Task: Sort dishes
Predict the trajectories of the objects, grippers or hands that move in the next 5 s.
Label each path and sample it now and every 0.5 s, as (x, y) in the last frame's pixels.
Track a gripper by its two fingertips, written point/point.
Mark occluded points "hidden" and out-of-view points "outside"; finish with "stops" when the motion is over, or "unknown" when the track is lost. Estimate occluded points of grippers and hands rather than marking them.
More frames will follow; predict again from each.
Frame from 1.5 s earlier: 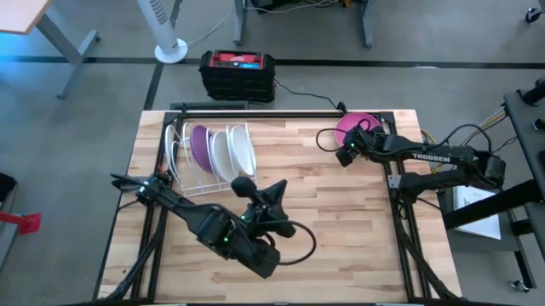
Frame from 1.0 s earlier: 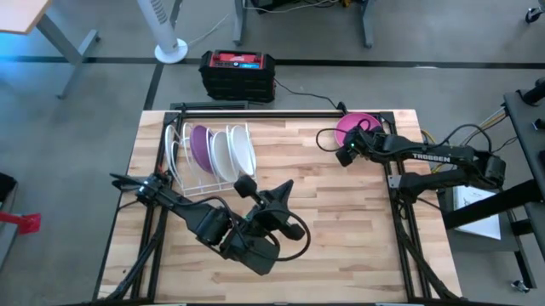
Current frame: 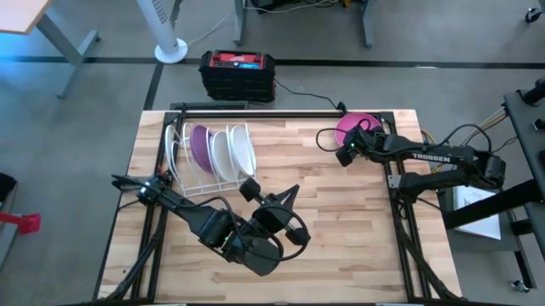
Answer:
left gripper: (297, 184)/(299, 186) (301, 186)/(303, 188) (305, 188)/(307, 189) (307, 190)/(309, 192) (316, 208)/(318, 210) (311, 211)/(313, 214) (292, 207)/(295, 210) (277, 213)/(278, 216) (269, 198)/(271, 201) (256, 184)/(258, 187) (241, 178)/(243, 179)
right gripper: (354, 141)/(358, 150) (354, 141)/(358, 150) (354, 141)/(358, 150) (354, 141)/(358, 150) (354, 141)/(358, 150) (344, 140)/(340, 150) (334, 143)/(325, 156) (330, 145)/(322, 159) (328, 142)/(319, 156) (333, 141)/(324, 154) (350, 135)/(341, 146)

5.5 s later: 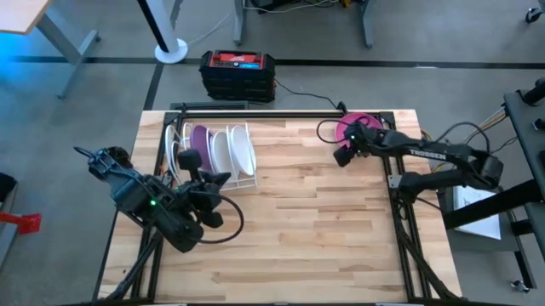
pink plate: (359, 131) (355, 137) (349, 144) (345, 150) (345, 150) (345, 150) (343, 150) (339, 152) (335, 153) stops
right gripper: (355, 138)/(352, 146) (351, 143)/(349, 150) (346, 150)/(345, 156) (348, 146)/(348, 153) (364, 139)/(369, 144) (364, 140)/(371, 144) (362, 141)/(371, 144) (358, 142)/(367, 144) (354, 144)/(363, 145) (352, 144)/(360, 145) (350, 145)/(359, 146)

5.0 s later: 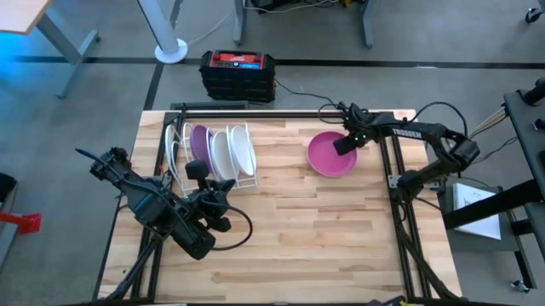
pink plate: (332, 154) (330, 154) (329, 160) (331, 156) (328, 152) (317, 167) (306, 181) (297, 193) (294, 195) (292, 197) (289, 200)
left gripper: (234, 179)/(235, 181) (235, 179)/(236, 181) (235, 179)/(236, 181) (235, 179)/(236, 181) (238, 182)/(239, 185) (246, 195)/(248, 198) (255, 207)/(257, 212) (262, 216)/(265, 222) (262, 208)/(269, 220) (263, 202)/(271, 217) (265, 202)/(270, 214)
right gripper: (350, 145)/(359, 146) (349, 145)/(353, 145) (349, 149)/(353, 149) (351, 147)/(354, 147) (348, 144)/(352, 145) (337, 152)/(339, 154) (325, 160)/(326, 162) (315, 167)/(316, 170) (315, 170)/(317, 174) (315, 174)/(318, 179) (312, 177)/(317, 185)

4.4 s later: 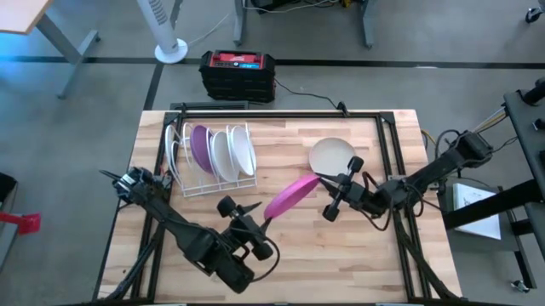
pink plate: (292, 196) (289, 199) (287, 202) (284, 206) (284, 204) (284, 200) (276, 188) (263, 166) (245, 134) (214, 105) (186, 94)
left gripper: (262, 202)/(272, 218) (264, 202)/(271, 215) (266, 202)/(270, 212) (267, 201)/(269, 212) (267, 199)/(269, 210) (266, 195)/(269, 207) (259, 187)/(263, 197) (246, 170)/(251, 178) (229, 142)/(234, 147) (197, 109)/(203, 111) (170, 101)/(175, 104)
right gripper: (315, 173)/(318, 178) (313, 177)/(317, 184) (310, 180)/(315, 189) (309, 179)/(313, 194) (314, 172)/(313, 191) (317, 168)/(312, 189) (321, 168)/(315, 187) (327, 167)/(321, 184) stops

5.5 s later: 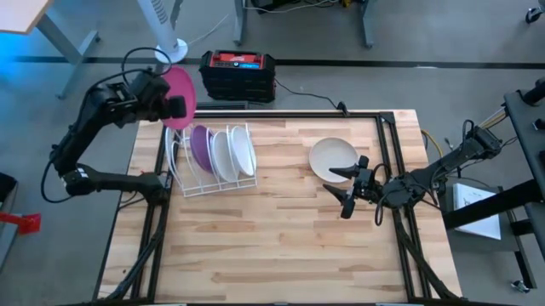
pink plate: (176, 98) (176, 99) (176, 107) (181, 119) (185, 124) (186, 137) (188, 147) (190, 149) (193, 154) (196, 157) (196, 157)
left gripper: (168, 98)/(173, 99) (169, 98)/(174, 99) (169, 104)/(174, 105) (174, 113)/(179, 115) (179, 118)/(184, 120) (181, 127)/(186, 128) (184, 134)/(189, 135) (186, 135)/(191, 136) (190, 139)/(195, 140) (191, 142)/(199, 143) (188, 141)/(203, 142)

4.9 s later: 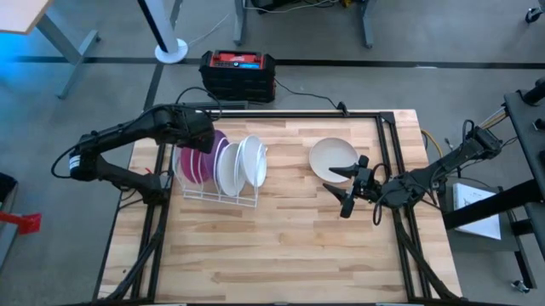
left gripper: (188, 141)/(203, 143) (187, 138)/(203, 141) (186, 136)/(203, 138) (190, 133)/(207, 136) (202, 130)/(217, 133) (215, 128)/(227, 130) (217, 147)/(223, 151) (218, 159)/(220, 163) stops
right gripper: (329, 169)/(323, 184) (329, 169)/(323, 183) (329, 168)/(323, 182) (326, 169)/(320, 182) (319, 172)/(313, 182) (312, 174)/(305, 183) (276, 185)/(273, 190) (253, 186)/(253, 188) (254, 177)/(253, 179) (258, 176)/(257, 177) (262, 176)/(261, 178)

